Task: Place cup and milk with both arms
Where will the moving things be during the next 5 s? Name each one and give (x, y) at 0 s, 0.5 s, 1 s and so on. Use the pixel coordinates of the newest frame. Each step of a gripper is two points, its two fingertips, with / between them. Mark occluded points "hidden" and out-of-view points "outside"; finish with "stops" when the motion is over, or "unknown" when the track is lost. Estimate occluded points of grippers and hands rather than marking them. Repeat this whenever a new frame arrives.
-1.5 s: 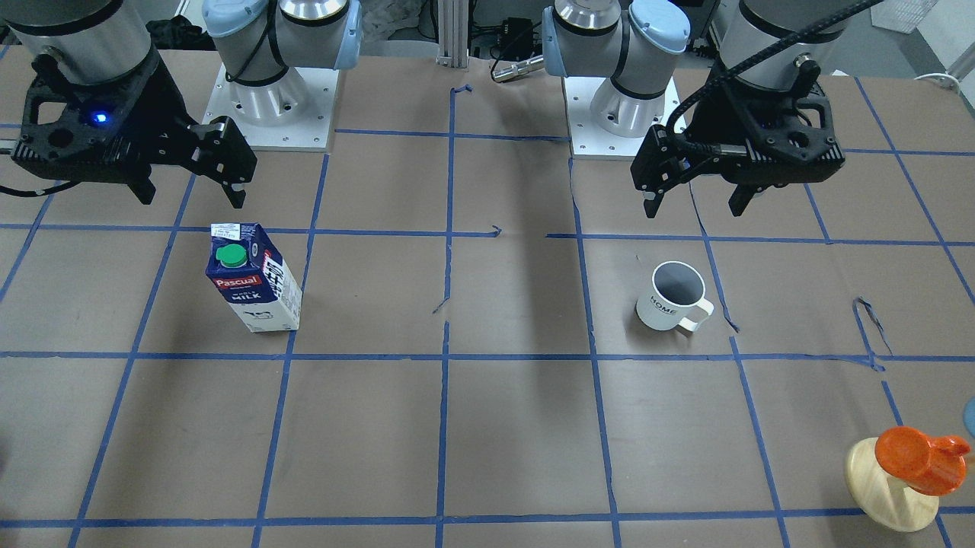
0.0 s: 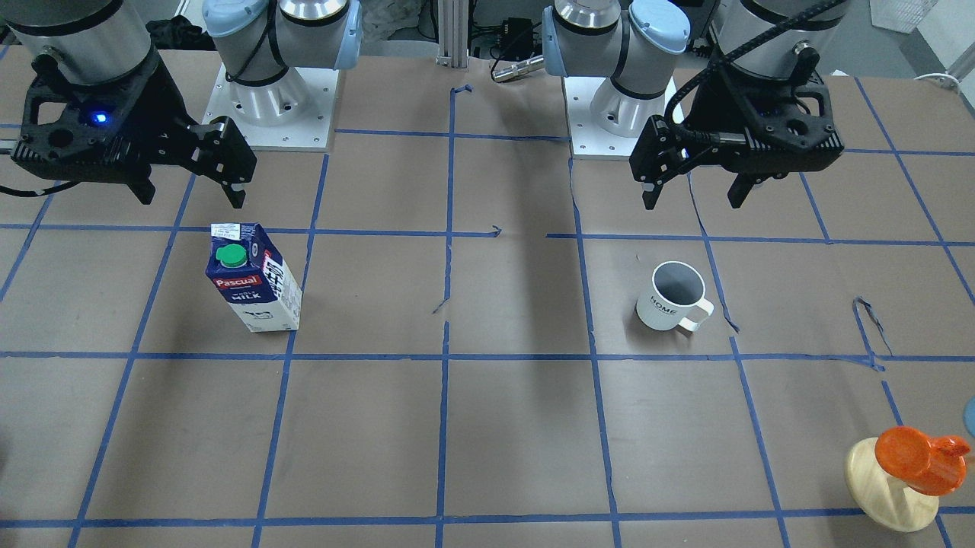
white mug: (673, 297) (673, 297) (673, 297) (673, 297) (673, 297) (674, 297) (675, 297) (676, 297) (632, 322) (571, 358) (509, 393)
robot's left gripper: (728, 202)/(651, 204) (728, 202)/(651, 204) (728, 203)/(650, 204) (729, 202)/(653, 204) (758, 218)/(692, 225) (754, 254)/(700, 260) (728, 278)/(683, 284) (705, 285)/(688, 287) (700, 297)/(697, 297) (642, 331)/(639, 331) (541, 377)/(538, 377)

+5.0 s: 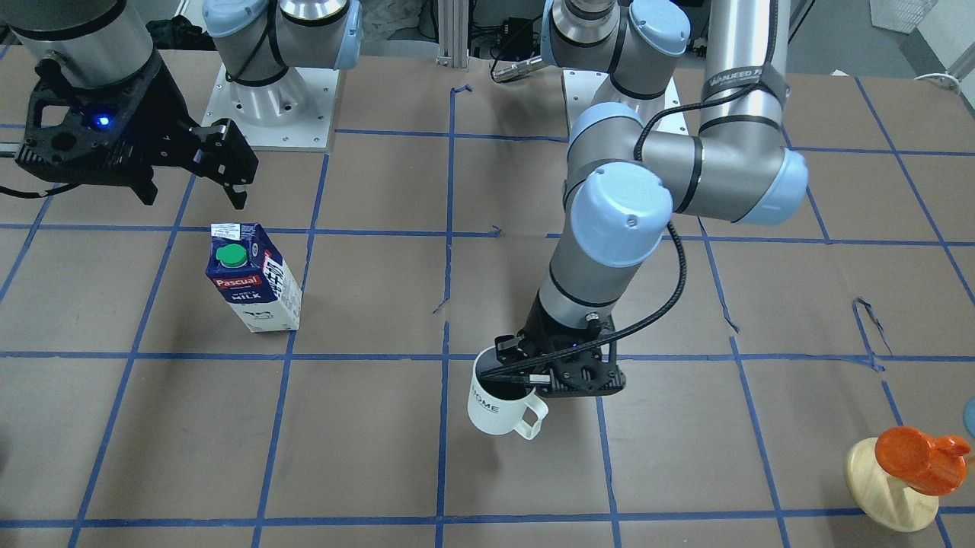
white mug: (504, 396) (488, 400) (473, 405) (457, 409) stops
blue and white milk carton: (254, 279) (254, 279) (254, 279) (254, 279) (255, 279) (255, 280) (256, 281) (250, 320) (252, 365) (303, 411) (345, 398)
robot's left gripper: (535, 379)/(532, 379) (484, 392)/(481, 393) (488, 392)/(463, 395) (551, 386)/(490, 391) (678, 328)/(609, 327) (722, 252)/(646, 250) (730, 221)/(654, 220) stops
robot's right gripper: (237, 200)/(153, 195) (237, 200)/(153, 195) (237, 200)/(153, 195) (250, 229)/(171, 225) (261, 262)/(191, 260) (269, 254)/(206, 254) (261, 254)/(225, 254) (248, 267)/(218, 266) (252, 331)/(219, 331) (310, 382)/(276, 381) (380, 374)/(347, 371)

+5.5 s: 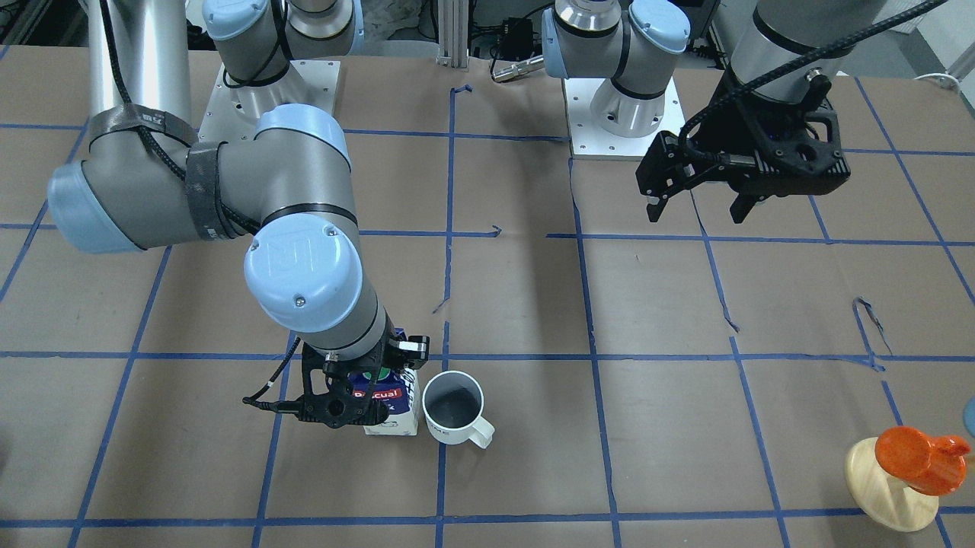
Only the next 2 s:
robot's right gripper: (397, 363)/(361, 361) (402, 350)/(332, 346) (356, 265)/(275, 260) (310, 192)/(226, 188) (246, 185)/(161, 182)

